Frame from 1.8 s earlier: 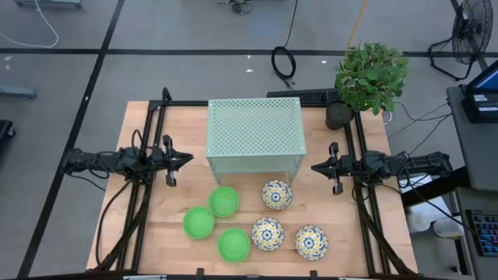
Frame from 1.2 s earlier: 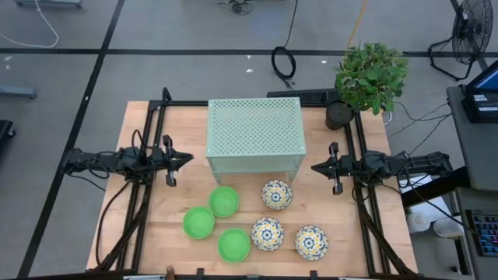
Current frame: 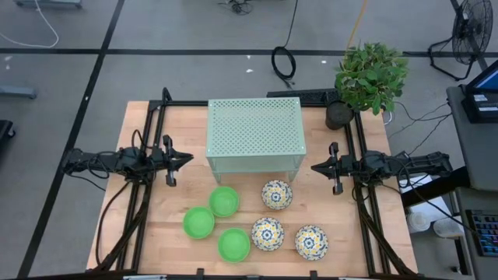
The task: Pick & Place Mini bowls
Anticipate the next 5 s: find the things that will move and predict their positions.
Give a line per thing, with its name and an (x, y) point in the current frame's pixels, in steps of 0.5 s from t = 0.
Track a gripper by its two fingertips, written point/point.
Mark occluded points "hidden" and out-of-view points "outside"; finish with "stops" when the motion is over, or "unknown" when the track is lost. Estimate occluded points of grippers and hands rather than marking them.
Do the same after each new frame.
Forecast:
robot's right gripper: (311, 170)/(311, 170) (316, 166)/(316, 166) (316, 162)/(316, 162) (321, 169)/(321, 169) (326, 234)/(326, 234) (282, 223)/(282, 219) (308, 223)/(311, 216) (316, 234)/(319, 229) (316, 235)/(318, 229) (313, 238)/(315, 233) (315, 229)/(317, 223)

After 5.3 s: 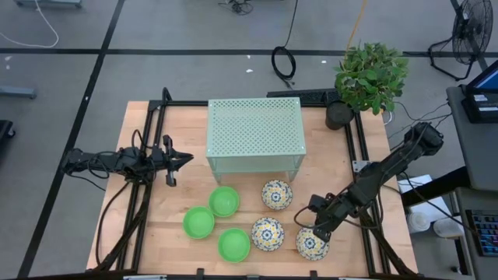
yellow bowl with patterned interior: (313, 243) (313, 243) (312, 243) (308, 244) (298, 247) (273, 232) (245, 201) (233, 188) (236, 181) (238, 186) (236, 180)
robot's left gripper: (193, 155)/(193, 157) (193, 155)/(193, 157) (193, 155)/(193, 157) (193, 155)/(193, 157) (193, 155)/(193, 157) (193, 155)/(193, 157) (193, 155)/(193, 157) (190, 156)/(190, 158) (190, 155)/(190, 157) (187, 150)/(187, 153) (187, 177)/(181, 190)
robot's right gripper: (315, 230)/(318, 225) (320, 233)/(322, 228) (317, 235)/(319, 230) (317, 233)/(317, 231) (299, 233)/(298, 233) (274, 222)/(274, 222) (247, 197)/(247, 197) (244, 166)/(244, 166) (245, 175)/(245, 174) stops

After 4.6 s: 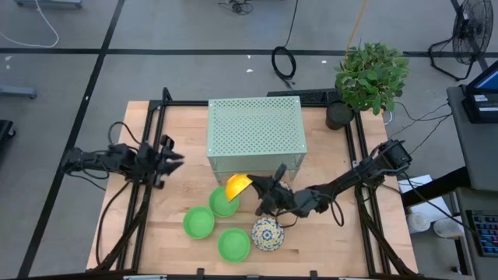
yellow bowl with patterned interior: (238, 187) (235, 178) (233, 169) (233, 157) (231, 153) (230, 151) (228, 149) (225, 144) (226, 139) (229, 134) (231, 128)
robot's left gripper: (184, 158)/(183, 163) (188, 184)/(182, 197) (215, 164)/(220, 176) (215, 163)/(221, 172) (214, 161)/(220, 170) (217, 146)/(224, 155) (213, 141)/(221, 151) (214, 142)/(217, 145) (206, 136)/(206, 136) (190, 95)/(190, 95) (222, 108)/(223, 109)
robot's right gripper: (247, 176)/(247, 176) (245, 175)/(245, 175) (244, 159)/(244, 159) (244, 147)/(244, 147) (243, 148)/(243, 147) (243, 146)/(243, 146) (242, 146)/(242, 146) (240, 147)/(241, 146) (240, 157)/(245, 151) (253, 171)/(257, 164) (277, 161)/(282, 154)

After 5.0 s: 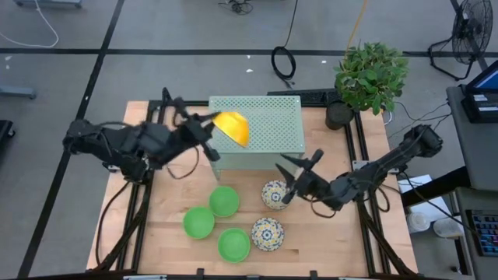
yellow bowl with patterned interior: (231, 128) (226, 121) (226, 117) (229, 117) (228, 123) (228, 128) (233, 124) (235, 124) (237, 124) (239, 124) (241, 125)
robot's left gripper: (222, 108)/(223, 109) (213, 89)/(214, 89) (224, 108)/(225, 109) (223, 112)/(223, 112) (224, 126)/(224, 126) (221, 126)/(223, 129) (221, 126)/(225, 132) (222, 128)/(225, 134) (222, 128)/(225, 134) (225, 125)/(229, 130) (222, 113)/(225, 119)

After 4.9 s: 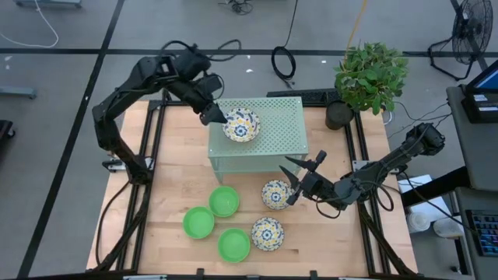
robot's left gripper: (224, 115)/(227, 121) (214, 112)/(213, 121) (221, 154)/(219, 168) (213, 166)/(213, 179) (192, 160)/(190, 173) stops
robot's right gripper: (280, 164)/(285, 156) (280, 164)/(285, 157) (273, 199)/(274, 190) (275, 205)/(275, 197) (279, 207)/(279, 199) (281, 210)/(280, 203) (285, 210)/(284, 202) (284, 209)/(284, 205) (283, 208)/(283, 206) (282, 208)/(282, 208) (279, 222)/(279, 222)

